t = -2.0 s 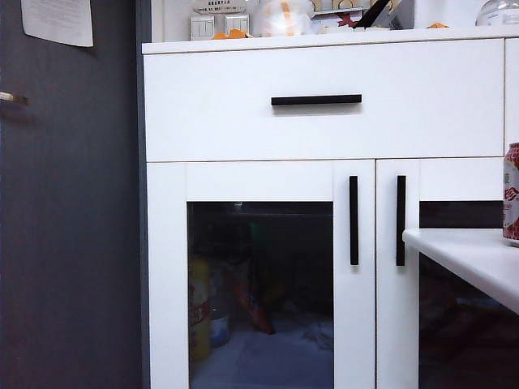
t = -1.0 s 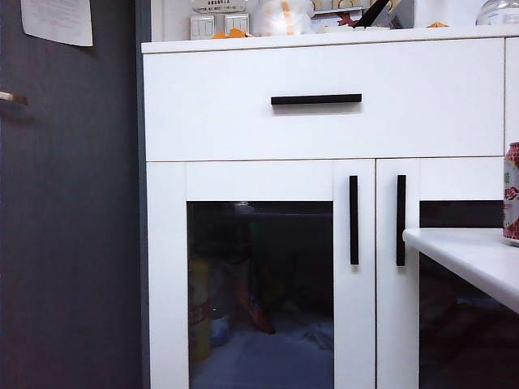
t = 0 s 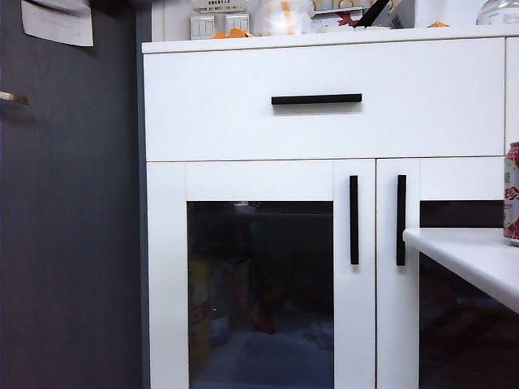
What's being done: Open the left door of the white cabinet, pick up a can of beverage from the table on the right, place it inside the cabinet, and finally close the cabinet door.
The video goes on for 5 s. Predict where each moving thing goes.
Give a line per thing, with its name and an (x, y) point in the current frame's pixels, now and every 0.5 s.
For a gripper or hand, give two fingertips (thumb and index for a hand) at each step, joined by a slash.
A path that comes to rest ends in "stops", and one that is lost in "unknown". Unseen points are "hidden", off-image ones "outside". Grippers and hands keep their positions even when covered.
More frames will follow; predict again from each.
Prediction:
robot's left gripper: (186, 0)/outside (254, 86)/(300, 60) (309, 149)/(356, 131) (340, 162)/(389, 148) (335, 187)/(387, 181) (331, 189)/(382, 181) (335, 190)/(384, 180) (328, 199)/(377, 189) (352, 196)/(368, 192) (358, 197)/(361, 196) (345, 198)/(377, 190)
robot's right gripper: outside outside (390, 12)/(431, 36) (408, 1)/(452, 21) (442, 1)/(489, 14) (449, 3)/(495, 15) (451, 16)/(497, 28) (451, 20)/(498, 32) stops

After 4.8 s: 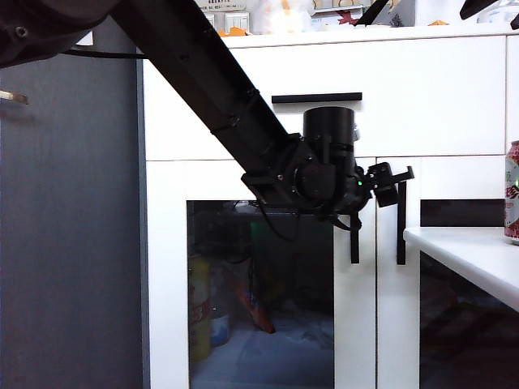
robot's left gripper: (350, 198)/(382, 190) (340, 199)/(372, 191) (343, 200)/(373, 194) (353, 196)/(357, 196) (361, 196)/(365, 196) (363, 196)/(367, 196) (363, 196)/(368, 195) (364, 196)/(368, 196) (364, 196)/(368, 196) (364, 196)/(368, 196) (361, 200)/(365, 200)
robot's right gripper: (451, 22)/(498, 33) (451, 21)/(498, 32) (451, 21)/(498, 32) (451, 21)/(498, 32) (451, 20)/(497, 31) outside outside outside outside outside outside

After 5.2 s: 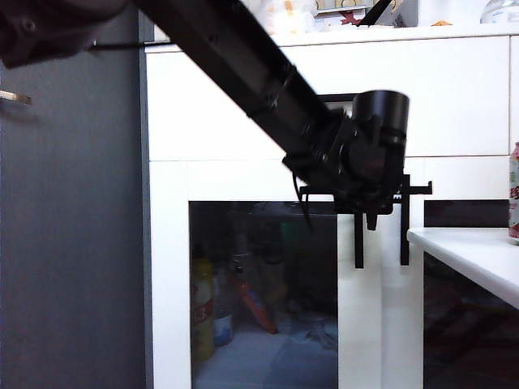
white cabinet door with glass panel: (266, 275) (275, 275) (275, 275) (272, 275) (272, 275) (274, 275) (268, 275) (268, 275) (263, 275) (254, 276) (248, 276)
robot's left gripper: (365, 201)/(370, 201) (379, 201)/(384, 201) (372, 198)/(377, 198) (370, 199)/(375, 199) (370, 199)/(375, 199) (373, 202)/(377, 201) (364, 203)/(369, 203) (365, 194)/(369, 194) (364, 199)/(368, 198) (327, 209)/(332, 209) (309, 201)/(314, 200)
robot's right gripper: outside outside outside outside outside outside outside outside outside outside (385, 116)/(386, 117)

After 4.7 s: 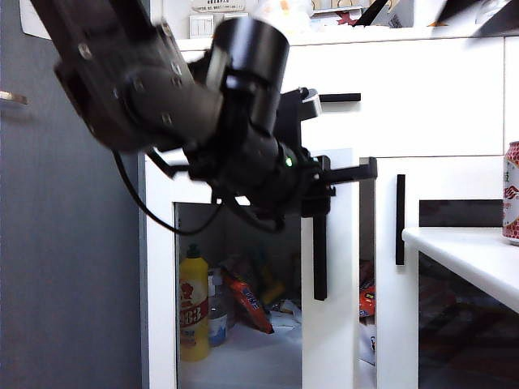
white cabinet door with glass panel: (250, 276) (247, 276) (244, 276) (235, 276) (218, 276) (204, 276) (189, 275) (159, 274) (140, 273) (150, 273) (152, 273)
robot's left gripper: (315, 206)/(321, 206) (307, 200)/(313, 199) (304, 198)/(309, 198) (290, 194)/(296, 194) (245, 20)/(247, 19) outside outside outside outside outside outside
robot's right gripper: (427, 29)/(466, 41) (371, 143)/(372, 144) (356, 141)/(356, 142) (322, 153)/(323, 154) (303, 173)/(304, 175) (238, 156)/(238, 158) (235, 156)/(235, 158) (167, 153)/(167, 155) (154, 135)/(155, 137) outside outside

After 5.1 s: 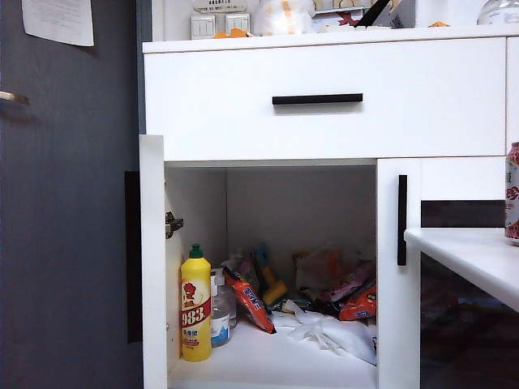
red and white beverage can: (513, 194) (513, 194) (513, 194) (513, 194) (514, 194) (499, 188) (413, 170) (337, 183) (312, 210) (309, 242) (298, 261)
robot's left gripper: outside outside outside outside (204, 3)/outside (203, 5)/outside (178, 7)/outside outside outside outside outside
robot's right gripper: outside outside (505, 203)/outside (509, 187)/outside (501, 193)/outside (485, 190)/outside (368, 123)/(404, 130) (311, 182)/(342, 186) (285, 208)/(313, 207) (285, 255)/(312, 254) (280, 243)/(305, 243)

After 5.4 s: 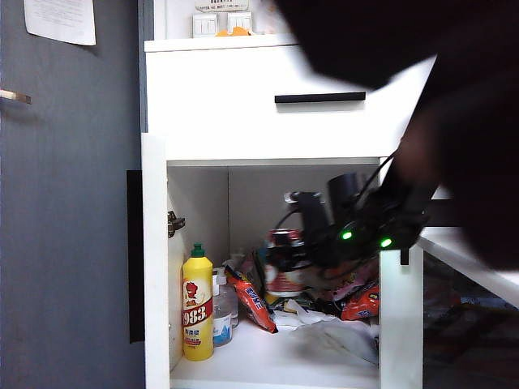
red and white beverage can: (285, 263) (279, 258) (283, 250) (287, 245) (296, 274) (312, 340) (315, 348) stops
human hand: (410, 154)/(495, 211) (363, 188)/(456, 228) (344, 146)/(406, 202) (348, 123)/(403, 178) (349, 115)/(423, 164) (320, 101)/(425, 148) outside outside outside outside outside
robot's left gripper: outside outside outside outside (18, 3)/outside (18, 3)/outside outside outside outside outside outside
robot's right gripper: (267, 259)/(292, 259) (260, 258)/(284, 258) (265, 247)/(289, 247) (263, 242)/(288, 243) (266, 241)/(301, 240) (268, 231)/(300, 230) (257, 256)/(286, 263) (252, 268)/(282, 284) (243, 287)/(276, 307) (256, 240)/(289, 268) (272, 131)/(293, 160)

